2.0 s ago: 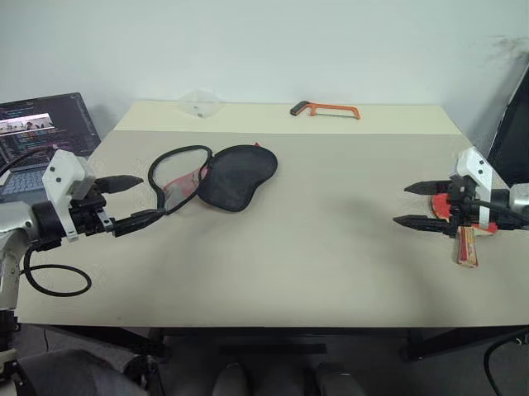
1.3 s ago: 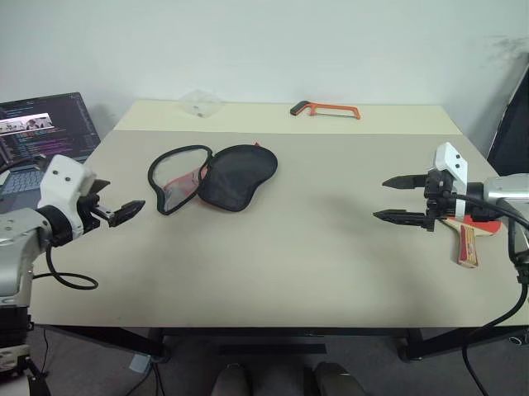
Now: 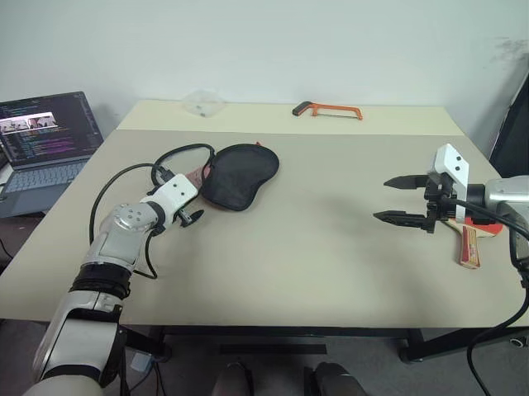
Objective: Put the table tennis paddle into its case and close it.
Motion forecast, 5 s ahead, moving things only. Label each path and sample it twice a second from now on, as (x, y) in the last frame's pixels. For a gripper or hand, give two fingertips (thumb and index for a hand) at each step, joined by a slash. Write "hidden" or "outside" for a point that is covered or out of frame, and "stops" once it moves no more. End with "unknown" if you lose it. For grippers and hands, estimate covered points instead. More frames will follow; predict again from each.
red and black paddle case: (214, 177) (226, 175) (248, 170) (283, 169) (317, 174) (302, 172) (298, 171) (297, 172) (295, 172) (308, 177) (309, 182)
white and blue plush keychain: hidden hidden hidden hidden (279, 172) (267, 173) stops
left gripper: (204, 210)/(179, 192) (201, 203)/(190, 193) (241, 199)/(235, 191) (274, 194)/(271, 187) (303, 197)/(301, 191) (303, 204)/(293, 184) (277, 201)/(264, 181) (249, 206)/(236, 185) (229, 208)/(216, 190) (222, 207)/(210, 191) (219, 208)/(207, 191)
right gripper: (373, 215)/(383, 184) (373, 216)/(384, 185) (372, 215)/(384, 183) (374, 213)/(385, 182) (373, 211)/(385, 181) (359, 184)/(380, 164) (341, 184)/(371, 178) (338, 185)/(361, 179) (337, 189)/(351, 182) (355, 195)/(363, 190) (359, 199)/(366, 195)

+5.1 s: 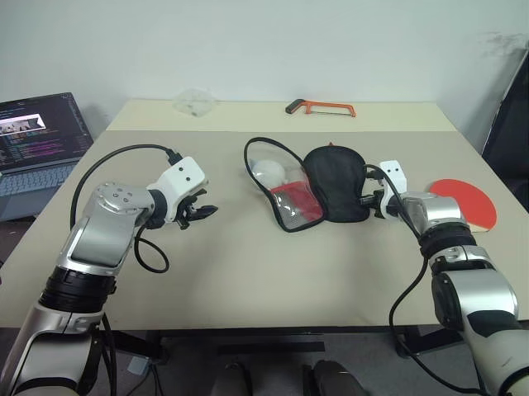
red table tennis paddle: (462, 215) (462, 215) (462, 215) (462, 215) (462, 215) (459, 212) (431, 201) (387, 186) (344, 172) (344, 176) (345, 176)
left gripper: (218, 208)/(207, 191) (222, 206)/(211, 189) (231, 203)/(221, 185) (246, 211)/(240, 190) (252, 216)/(247, 196) (254, 218)/(248, 197) (254, 220)/(248, 200) (252, 223)/(246, 203) (250, 226)/(245, 206) (248, 225)/(242, 205) (246, 210)/(238, 190)
right gripper: (360, 200)/(366, 196) (363, 199)/(373, 193) (382, 190)/(404, 183) (441, 201)/(469, 196) (440, 219)/(471, 212) (442, 222)/(464, 217) (422, 213)/(437, 210) (383, 200)/(397, 196) (344, 186)/(357, 183) (344, 190)/(359, 186) (344, 178)/(373, 172)

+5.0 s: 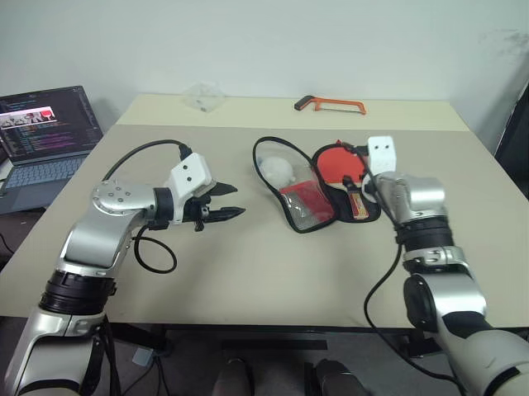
red and black paddle case: (316, 184) (316, 184) (316, 184) (319, 184) (320, 184) (316, 184) (323, 180) (341, 171) (346, 180) (346, 180) (341, 180)
left gripper: (246, 210)/(238, 190) (240, 207)/(231, 190) (248, 198)/(243, 193) (298, 188)/(293, 183) (330, 165)/(326, 159) (275, 190)/(270, 185) (296, 190)/(291, 184) (323, 166)/(318, 160) (311, 176)/(302, 166) (270, 187)/(249, 163) (265, 206)/(243, 180)
right gripper: (344, 178)/(373, 172) (353, 202)/(375, 178) (342, 208)/(363, 180) (343, 208)/(365, 178) (364, 186)/(391, 158) (362, 193)/(390, 167) (358, 192)/(384, 167) (364, 184)/(392, 161) (377, 169)/(404, 155) (375, 182)/(385, 180) (359, 198)/(366, 194)

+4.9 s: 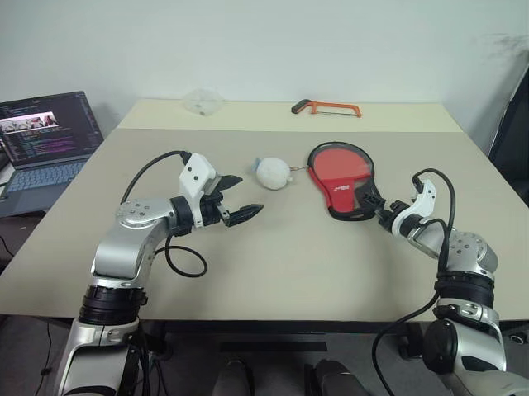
red and black paddle case: (343, 180) (334, 179) (329, 179) (328, 177) (326, 202) (319, 249) (316, 262) (317, 267) (319, 267) stops
red table tennis paddle: (342, 176) (333, 175) (329, 175) (326, 174) (325, 196) (317, 242) (314, 252) (314, 257) (316, 257) stops
white and blue plush keychain: (272, 173) (264, 173) (264, 173) (264, 173) (264, 173) (273, 180) (273, 187) (275, 190) (278, 189) (282, 189) (281, 183)
left gripper: (264, 205)/(243, 179) (265, 207)/(244, 181) (268, 210)/(247, 184) (267, 208)/(246, 181) (264, 209)/(243, 183) (263, 214)/(244, 187) (264, 215)/(245, 188) (263, 209)/(242, 183) (270, 193)/(249, 170) (288, 198)/(270, 175) (290, 193)/(276, 174)
right gripper: (362, 199)/(369, 195) (349, 197)/(355, 193) (334, 196)/(341, 191) (338, 201)/(344, 196) (333, 231)/(338, 223) (331, 299)/(335, 291) (327, 312)/(330, 305) (341, 298)/(354, 284) (309, 240)/(332, 223) (295, 231)/(318, 217) (290, 236)/(313, 222)

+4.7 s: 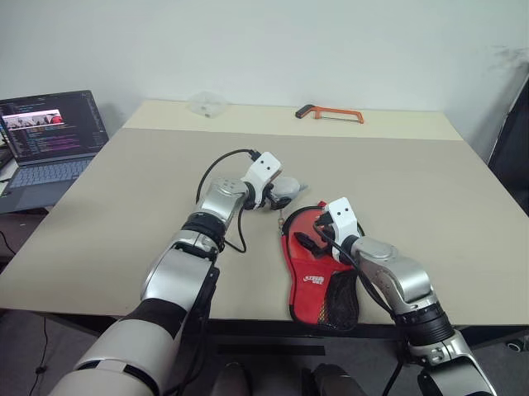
red and black paddle case: (322, 266) (321, 266) (320, 266) (321, 268) (324, 270) (327, 273) (328, 276) (326, 276) (325, 272) stops
red table tennis paddle: (320, 257) (319, 257) (318, 257) (319, 259) (322, 261) (326, 265) (326, 268) (324, 268) (323, 264) (323, 262) (321, 260)
white and blue plush keychain: (283, 189) (279, 180) (276, 171) (305, 159) (336, 162) (368, 173) (372, 186) (359, 191) (355, 183) (357, 180) (352, 178)
white VR controller: hidden hidden (20, 126) (79, 124) (115, 144) (127, 194) (124, 215) (50, 208) hidden hidden hidden
left gripper: (292, 200)/(277, 177) (289, 189)/(275, 172) (286, 179)/(273, 167) (314, 167)/(303, 155) (340, 172)/(334, 156) (367, 184)/(366, 165) (371, 196)/(371, 177) (366, 201)/(365, 174) (355, 186)/(347, 150) (325, 195)/(313, 165) (330, 225)/(306, 210)
right gripper: (293, 233)/(317, 219) (288, 238)/(311, 224) (283, 244)/(306, 229) (277, 258)/(300, 242) (277, 260)/(300, 244) (280, 265)/(302, 248) (280, 272)/(302, 253) (276, 271)/(300, 253) (281, 267)/(306, 248) (309, 245)/(329, 222) (347, 177)/(374, 167)
human hand: outside outside (35, 125)/(13, 102) (97, 139)/(86, 98) (126, 171)/(136, 131) (128, 222)/(157, 189) (116, 246)/(163, 207) (28, 239)/(104, 186) outside outside outside

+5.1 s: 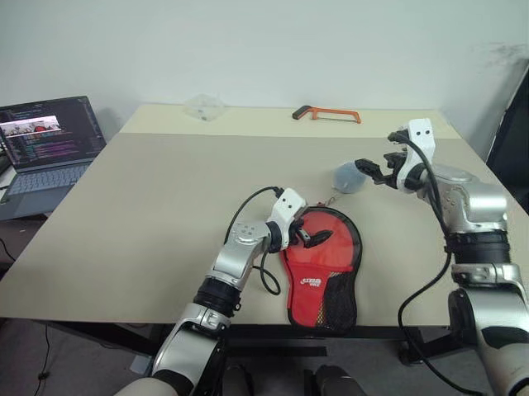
red and black paddle case: (322, 269) (320, 269) (320, 269) (319, 270) (317, 270) (319, 270) (324, 270) (328, 272) (331, 274) stops
red table tennis paddle: (320, 260) (319, 260) (319, 260) (318, 261) (315, 262) (317, 262) (322, 262) (326, 264) (329, 266) stops
white and blue plush keychain: (350, 177) (347, 177) (342, 178) (339, 180) (350, 177) (376, 188) (396, 220) (396, 268) (388, 327) (381, 374) (380, 346)
left gripper: (333, 232)/(306, 219) (330, 237)/(304, 222) (336, 242)/(311, 225) (349, 245)/(325, 229) (346, 244)/(323, 229) (346, 244)/(323, 229) (349, 245)/(327, 229) (353, 246)/(331, 229) (355, 247)/(334, 230) stops
right gripper: (355, 162)/(384, 155) (341, 171)/(367, 165) (330, 176)/(352, 171) (326, 175)/(344, 170) (336, 173)/(353, 168) (367, 188)/(378, 179) (389, 219)/(399, 209) (394, 271)/(401, 259) (391, 336)/(395, 321) (388, 385)/(391, 369) (384, 354)/(389, 338)

